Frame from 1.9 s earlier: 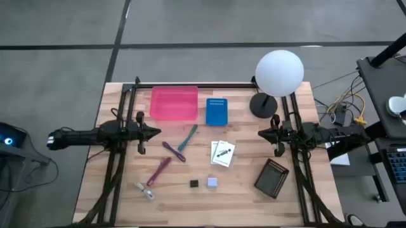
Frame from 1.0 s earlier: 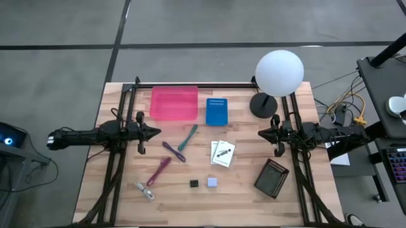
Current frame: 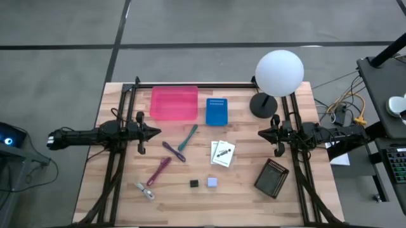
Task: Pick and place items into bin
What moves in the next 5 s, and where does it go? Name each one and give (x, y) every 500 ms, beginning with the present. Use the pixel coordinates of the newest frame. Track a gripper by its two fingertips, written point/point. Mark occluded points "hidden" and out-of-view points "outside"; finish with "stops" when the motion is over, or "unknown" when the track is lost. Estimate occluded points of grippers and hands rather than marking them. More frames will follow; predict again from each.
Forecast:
robot's left gripper: (161, 132)/(161, 132) (161, 132)/(161, 132) (161, 132)/(161, 132) (161, 132)/(161, 132) (161, 131)/(161, 131) (156, 123)/(156, 123) (150, 115)/(149, 118) (142, 107)/(140, 113) (148, 107)/(146, 112) (150, 109)/(148, 114) (153, 110)/(151, 115)
robot's right gripper: (257, 133)/(257, 133) (257, 133)/(257, 133) (257, 133)/(257, 133) (257, 133)/(257, 133) (259, 129)/(259, 129) (259, 123)/(259, 123) (267, 116)/(266, 116) (263, 120)/(262, 115) (247, 128)/(246, 121) (234, 141)/(234, 134) (224, 154)/(224, 148)

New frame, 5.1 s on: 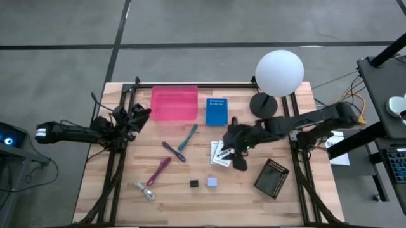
robot's left gripper: (154, 111)/(152, 115) (155, 109)/(154, 114) (155, 106)/(154, 110) (157, 108)/(157, 111) (158, 108)/(158, 112) stops
robot's right gripper: (222, 159)/(221, 151) (219, 164)/(218, 157) (218, 163)/(217, 157) (219, 161)/(219, 153) (216, 164)/(216, 156) (209, 159)/(209, 151) (195, 153)/(197, 145) (212, 167)/(211, 159) (215, 166)/(215, 159) stops

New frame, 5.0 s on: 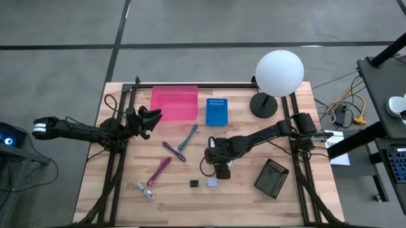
white printed box: (223, 154) (224, 153) (224, 153) (225, 152) (235, 155) hidden (265, 175) (268, 177) stops
robot's right gripper: (217, 166)/(217, 159) (218, 164)/(218, 160) (219, 163)/(219, 161) (218, 160)/(218, 158) (230, 163)/(231, 161) (245, 173)/(246, 171) (259, 182)/(260, 180) (261, 184)/(262, 182) stops

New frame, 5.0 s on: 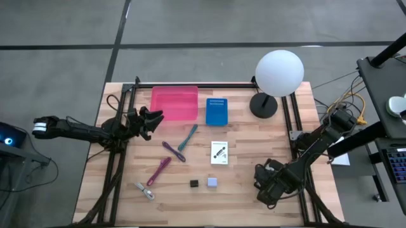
white printed box: (219, 153) (219, 153) (219, 153) (219, 153) (219, 153) (219, 153) (219, 153) (219, 156) (228, 156) (243, 158) (256, 170)
robot's right gripper: (261, 186)/(263, 182) (257, 186)/(260, 180) (235, 158)/(239, 156) (227, 147)/(235, 146) (224, 155)/(232, 154) (225, 156)/(232, 155) (225, 158)/(230, 157) (227, 159)/(227, 159) (233, 157)/(233, 157) (251, 160)/(251, 160) (266, 176)/(266, 176)

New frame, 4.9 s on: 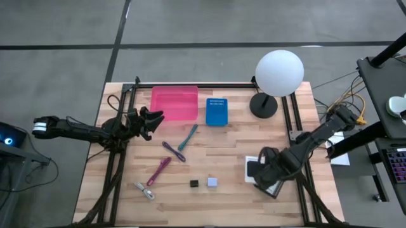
white printed box: (256, 170) (259, 171) (266, 174) (271, 178) stops
robot's right gripper: (263, 174)/(263, 174) (269, 173)/(269, 173) (273, 166)/(273, 166) (272, 160)/(272, 160) (268, 166)/(268, 166) (267, 170)/(267, 170) (270, 170)/(268, 169) (259, 167)/(256, 164) (224, 141)/(224, 137) (215, 139)/(215, 134) (214, 168)/(214, 156)

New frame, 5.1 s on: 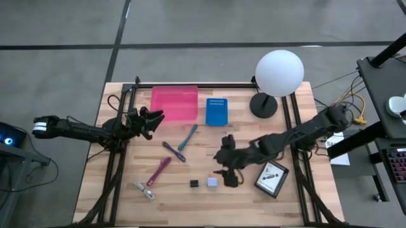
robot's right gripper: (214, 172)/(214, 160) (213, 189)/(211, 178) (214, 190)/(212, 180) (211, 189)/(210, 179) (211, 189)/(211, 180) (211, 188)/(211, 181) (210, 171)/(211, 164) (211, 135)/(214, 129) (214, 116)/(220, 112) stops

